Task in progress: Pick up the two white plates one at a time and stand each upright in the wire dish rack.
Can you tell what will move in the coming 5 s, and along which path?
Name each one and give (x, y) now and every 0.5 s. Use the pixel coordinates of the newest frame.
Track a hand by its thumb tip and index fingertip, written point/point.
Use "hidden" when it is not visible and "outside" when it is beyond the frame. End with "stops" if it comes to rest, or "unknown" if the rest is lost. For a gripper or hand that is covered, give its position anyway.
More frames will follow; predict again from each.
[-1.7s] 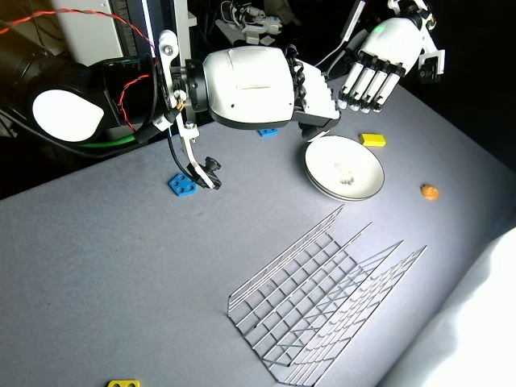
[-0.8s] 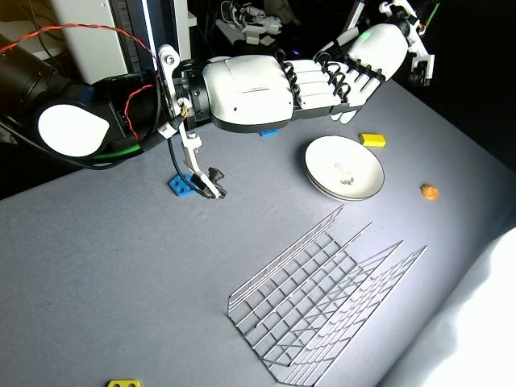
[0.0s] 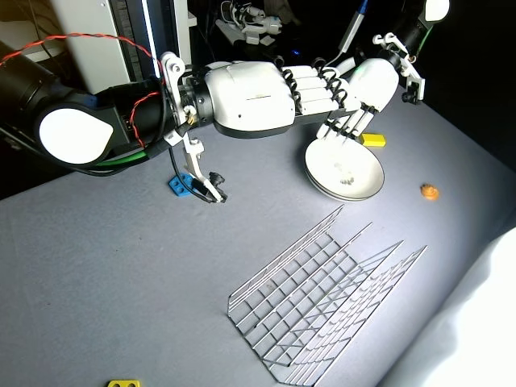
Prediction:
white plate: (344, 167) (344, 167) (344, 167) (344, 167) (343, 168) (334, 173) (328, 175) (320, 178) (328, 174) (337, 172) (338, 172)
left robot hand: (256, 109)/(348, 89) (255, 116)/(345, 95) (254, 123)/(343, 101) (255, 127)/(344, 105) (254, 133)/(342, 113) (254, 145)/(338, 122) (260, 176)/(342, 145) (266, 195)/(339, 160) (266, 199)/(341, 162) (276, 198)/(347, 161) (291, 201)/(357, 162)
right robot hand: (322, 79)/(319, 137) (326, 88)/(330, 144) (330, 97)/(340, 151) (334, 102)/(343, 155) (331, 106)/(340, 156) (317, 111)/(323, 163) (307, 115)/(315, 167) (305, 114)/(316, 169) (306, 113)/(318, 166) (307, 112)/(321, 167) (308, 112)/(322, 167)

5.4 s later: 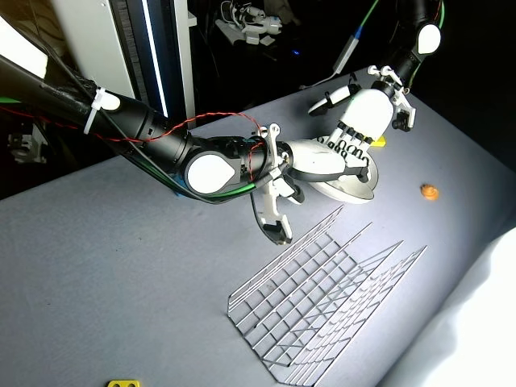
white plate: (338, 172) (336, 171) (335, 170) (333, 169) (327, 164) (324, 153) (335, 139) (346, 140) (354, 163) (355, 191) (355, 229)
left robot hand: (300, 202)/(360, 164) (305, 197)/(353, 164) (309, 192)/(345, 163) (312, 187)/(339, 162) (312, 177)/(337, 157) (315, 156)/(339, 144) (324, 134)/(353, 128) (332, 129)/(364, 125) (340, 142)/(379, 148) (343, 165)/(380, 177) (347, 198)/(384, 218)
right robot hand: (309, 112)/(322, 167) (311, 112)/(329, 160) (314, 111)/(336, 154) (321, 110)/(346, 150) (344, 102)/(367, 155) (353, 92)/(376, 147) (361, 92)/(377, 153) (363, 92)/(381, 156) (349, 103)/(367, 157) (339, 112)/(360, 162) (338, 118)/(359, 165)

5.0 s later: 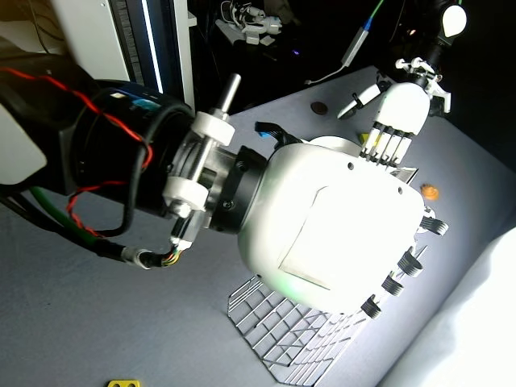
white plate: (355, 229) (347, 236) (342, 271) (338, 291) (330, 298) (328, 302) (332, 306) stops
left robot hand: (347, 198)/(384, 218) (340, 206)/(376, 223) (341, 234)/(375, 258) (339, 253)/(371, 279) (332, 262)/(362, 286) (331, 266)/(359, 291) (336, 269)/(361, 297) (341, 266)/(370, 299) (345, 262)/(380, 299) (354, 255)/(396, 296) (368, 226)/(427, 256)

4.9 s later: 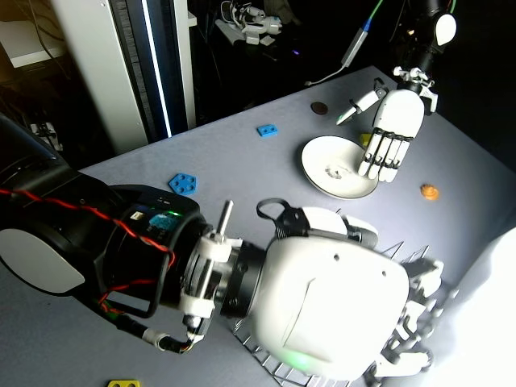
white plate: (340, 168) (345, 166) (350, 167) (350, 167) (350, 167) (350, 167) (350, 167) (350, 167) (351, 166) (346, 166) (339, 165)
left robot hand: (372, 244)/(427, 282) (353, 164)/(422, 168) (326, 144)/(397, 131) (309, 160)/(385, 132) (309, 169)/(377, 146) (313, 173)/(374, 151) (317, 175)/(373, 153) (322, 175)/(369, 155) (326, 172)/(362, 157) (325, 170)/(354, 157) (319, 169)/(347, 156)
right robot hand: (337, 124)/(361, 174) (336, 125)/(362, 176) (337, 125)/(364, 177) (337, 125)/(364, 177) (337, 125)/(364, 177) (337, 125)/(364, 177) (336, 125)/(364, 177) (336, 125)/(364, 177) (337, 125)/(364, 177) (339, 123)/(367, 176) (342, 121)/(373, 173)

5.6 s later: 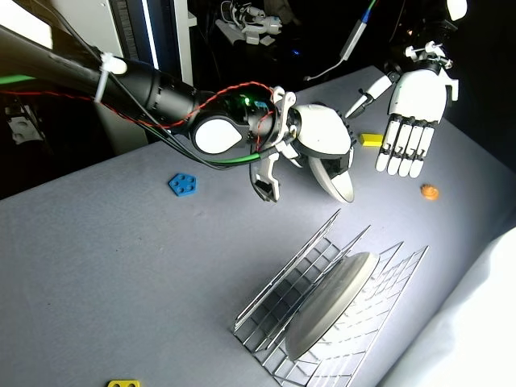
white plate: (332, 306) (332, 306) (332, 306) (332, 306) (332, 306) (332, 306) (332, 306) (332, 307) (334, 308) (337, 310) (340, 313)
white plate: (330, 164) (323, 147) (331, 135) (342, 133) (341, 158) (334, 199) (339, 218) (336, 231) (335, 233) (330, 247) (327, 256)
left robot hand: (312, 167)/(339, 155) (311, 146)/(338, 140) (319, 127)/(349, 127) (327, 116)/(362, 126) (329, 134)/(366, 152) (327, 169)/(362, 189) (330, 187)/(365, 206) (327, 202)/(362, 219) (324, 206)/(360, 222) (321, 219)/(354, 236) (319, 229)/(351, 247)
right robot hand: (345, 118)/(380, 170) (352, 116)/(383, 172) (363, 114)/(389, 176) (364, 114)/(389, 176) (355, 115)/(381, 172) (343, 115)/(372, 165) (336, 99)/(358, 153) (329, 93)/(349, 147) (328, 95)/(347, 149) (328, 98)/(346, 154) (327, 100)/(346, 157)

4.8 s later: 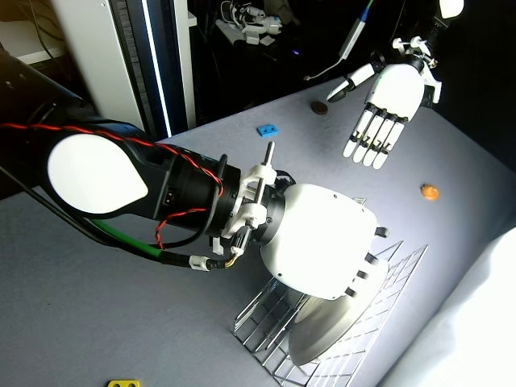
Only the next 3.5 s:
white plate: (339, 312) (343, 315) (344, 317) (354, 323) (354, 323) (353, 323) (347, 320) (347, 319)
white plate: (327, 255) (327, 258) (327, 260) (330, 266) (330, 270) (330, 274) stops
wire dish rack: (326, 307) (327, 307) (328, 309) (339, 314) stops
left robot hand: (318, 227)/(351, 245) (320, 231)/(352, 249) (320, 234)/(352, 251) (324, 221)/(365, 250) (326, 211)/(377, 246) (328, 202)/(388, 242) (330, 192)/(401, 233) (327, 164)/(419, 189)
right robot hand: (327, 100)/(346, 156) (327, 101)/(347, 157) (329, 102)/(349, 159) (329, 102)/(348, 159) (325, 100)/(342, 156) (322, 98)/(337, 154) (321, 97)/(335, 153) (316, 94)/(329, 145)

